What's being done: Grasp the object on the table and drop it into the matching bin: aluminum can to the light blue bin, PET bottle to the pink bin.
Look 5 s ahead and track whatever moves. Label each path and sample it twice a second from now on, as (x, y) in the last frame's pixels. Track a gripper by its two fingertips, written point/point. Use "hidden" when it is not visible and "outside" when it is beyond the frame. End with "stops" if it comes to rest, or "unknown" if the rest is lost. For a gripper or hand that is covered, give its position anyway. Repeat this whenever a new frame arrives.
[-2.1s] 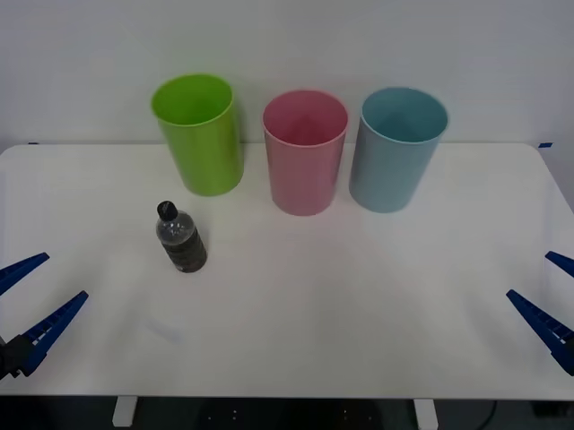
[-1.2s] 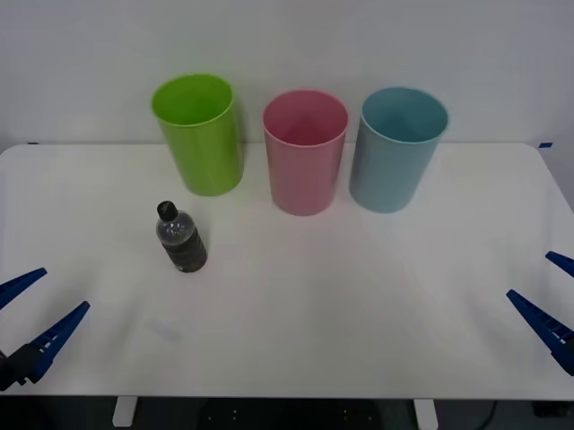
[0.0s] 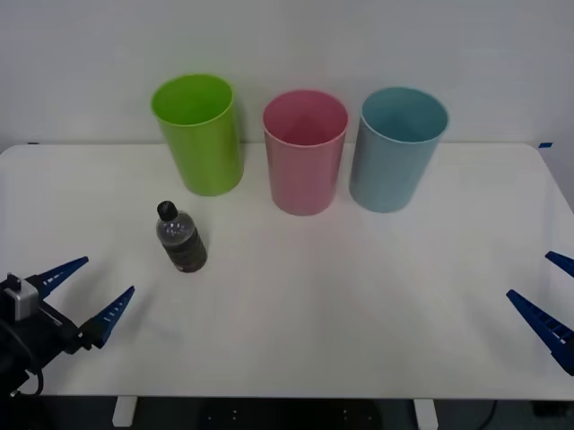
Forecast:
PET bottle with black cap: (181, 238) (181, 238) (181, 238) (181, 238) (181, 238) (181, 238) (179, 236) (173, 228) (134, 200) (99, 168) (121, 101)
robot's left gripper: (129, 287)/(85, 261) (156, 273)/(113, 252) (179, 263)/(135, 244) (195, 254)/(154, 236) (208, 245)/(168, 228) (207, 244)/(169, 228) (192, 236)/(182, 233) (189, 231)/(181, 227) (143, 209)/(135, 205) (120, 167)/(112, 165) (141, 101)/(134, 99)

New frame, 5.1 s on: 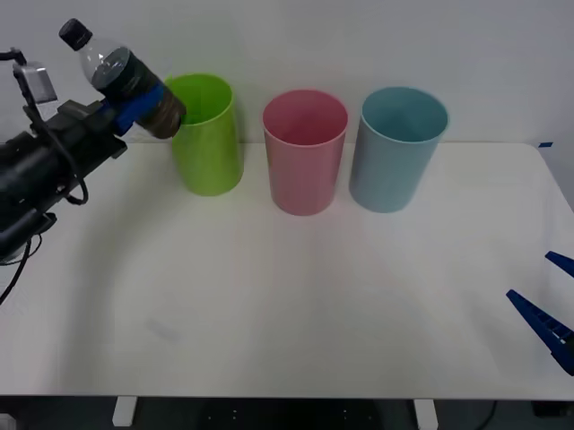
PET bottle with black cap: (126, 82) (185, 68) (243, 54) (272, 46) (297, 39) (298, 90) (295, 151) (298, 159) stops
robot's left gripper: (152, 83)/(145, 82) (211, 59)/(204, 57) (263, 54)/(254, 52) (296, 53)/(286, 50) (315, 45)/(306, 42) (327, 48)/(298, 38) (334, 53)/(288, 38) (301, 66)/(259, 54) (245, 88)/(209, 75) (186, 132)/(152, 114) (142, 175)/(108, 149)

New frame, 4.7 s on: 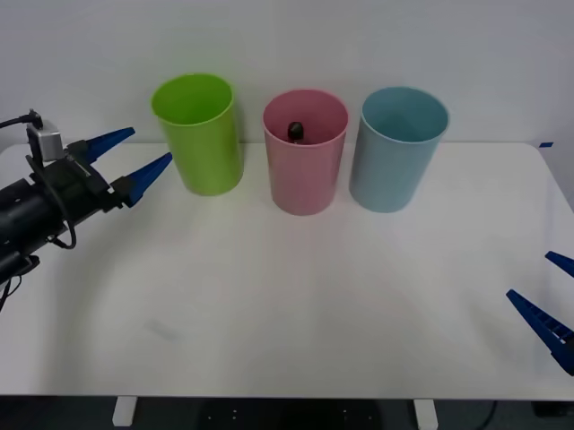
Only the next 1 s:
robot's left gripper: (166, 154)/(131, 131) (124, 192)/(89, 162) (87, 227)/(50, 194)

